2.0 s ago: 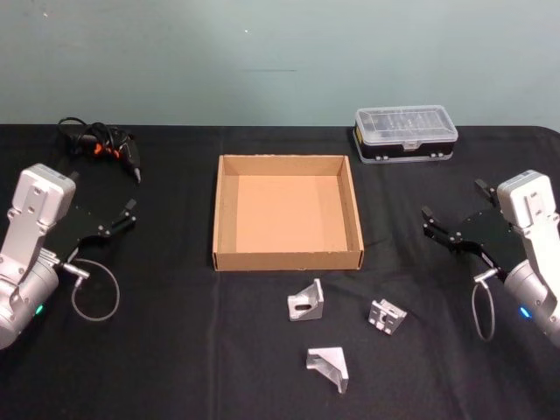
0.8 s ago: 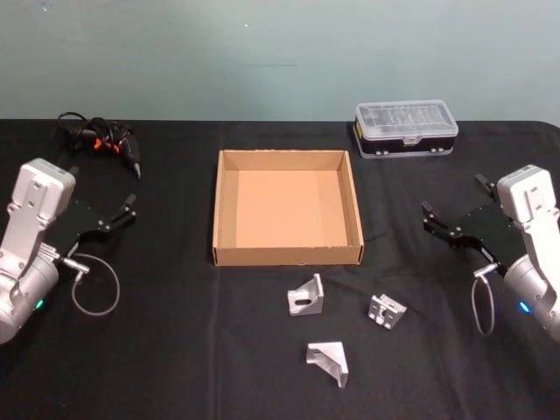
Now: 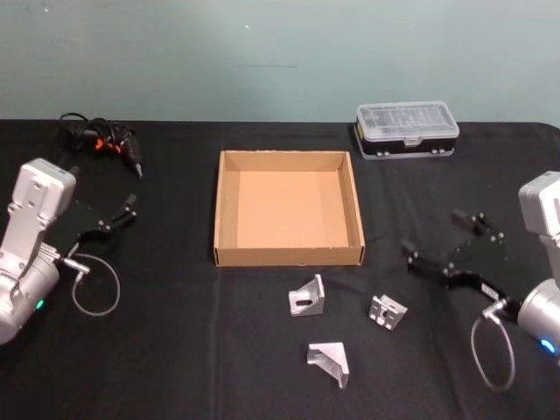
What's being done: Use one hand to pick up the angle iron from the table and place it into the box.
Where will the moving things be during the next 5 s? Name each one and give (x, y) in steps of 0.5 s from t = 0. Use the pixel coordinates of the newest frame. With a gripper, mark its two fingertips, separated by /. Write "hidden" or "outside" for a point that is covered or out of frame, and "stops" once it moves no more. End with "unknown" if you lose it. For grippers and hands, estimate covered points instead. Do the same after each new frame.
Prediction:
silver angle bracket: (387, 315) (387, 315) (387, 315) (387, 315) (387, 315) (387, 312) (391, 307) (393, 286) (380, 224) (344, 186) (320, 180)
robot's right gripper: (407, 248)/(455, 217) (384, 316)/(426, 276) (364, 317)/(404, 280) (363, 323)/(403, 286) (365, 322)/(406, 286) (371, 316)/(399, 291) (382, 308)/(391, 301) (386, 296)/(390, 293) (378, 225)/(382, 222) (338, 179)/(341, 176) (313, 178)/(316, 176)

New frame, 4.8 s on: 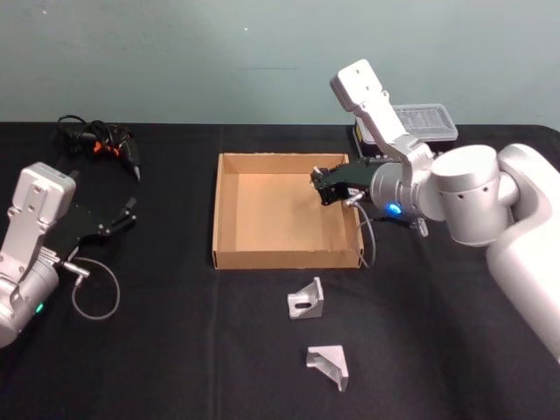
silver angle bracket: (323, 179) (315, 180) (312, 194) stops
robot's right gripper: (318, 176)/(321, 173) (309, 177)/(312, 175) (305, 180)/(315, 173) (295, 186)/(324, 167) (292, 190)/(329, 164) (295, 204)/(334, 178) (317, 245)/(360, 213) (295, 294)/(339, 263) (291, 299)/(338, 277) stops

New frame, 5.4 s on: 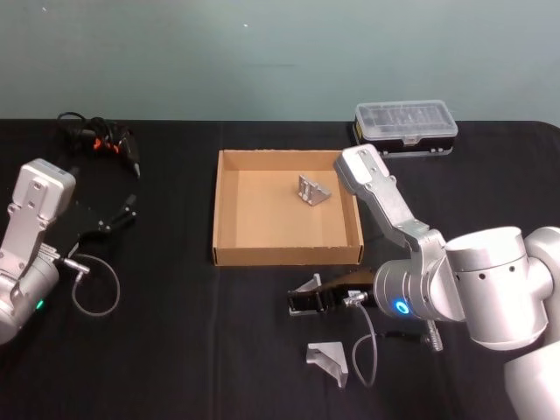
silver angle bracket: (306, 301) (306, 301) (298, 303) (297, 271) (295, 239) (294, 207) (286, 203) (279, 198) (278, 200) (280, 204) (280, 204)
robot's right gripper: (292, 301)/(337, 281) (302, 296)/(327, 285) (314, 291)/(318, 289) (310, 282)/(313, 281) (310, 212)/(313, 210) (310, 194)/(313, 192) (292, 187)/(295, 185) (286, 185)/(289, 182) (290, 186)/(293, 184) (284, 189)/(296, 181) (275, 196)/(304, 175)

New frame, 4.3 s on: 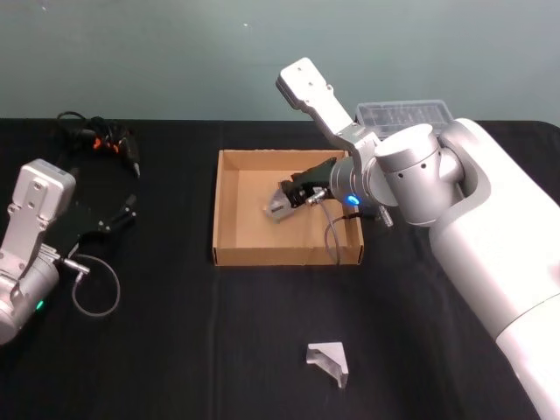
silver angle bracket: (330, 365) (330, 365) (330, 365) (330, 365) (330, 365) (330, 365) (330, 365) (330, 365) (330, 365) (330, 363) (325, 344)
robot's right gripper: (288, 187)/(294, 183) (279, 194)/(301, 177) (270, 200)/(309, 171) (283, 217)/(322, 184) (306, 297)/(340, 256) (317, 365)/(345, 316) (320, 380)/(347, 330) (315, 377)/(341, 328) (318, 371)/(338, 333) (324, 360)/(333, 343) (324, 360)/(333, 343)

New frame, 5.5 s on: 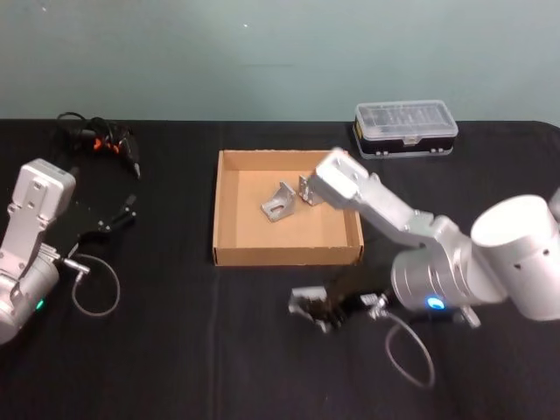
silver angle bracket: (312, 306) (303, 236) (313, 213) (316, 216) (316, 216) (309, 225) stops
robot's right gripper: (306, 305)/(316, 290) (293, 226)/(305, 215) (309, 209)/(321, 199) (311, 211)/(323, 202) (311, 211)/(323, 202) (305, 216)/(328, 198) (298, 219)/(334, 191) (300, 191)/(343, 164) (306, 177)/(353, 153) (309, 162)/(358, 140) (308, 162)/(357, 140)

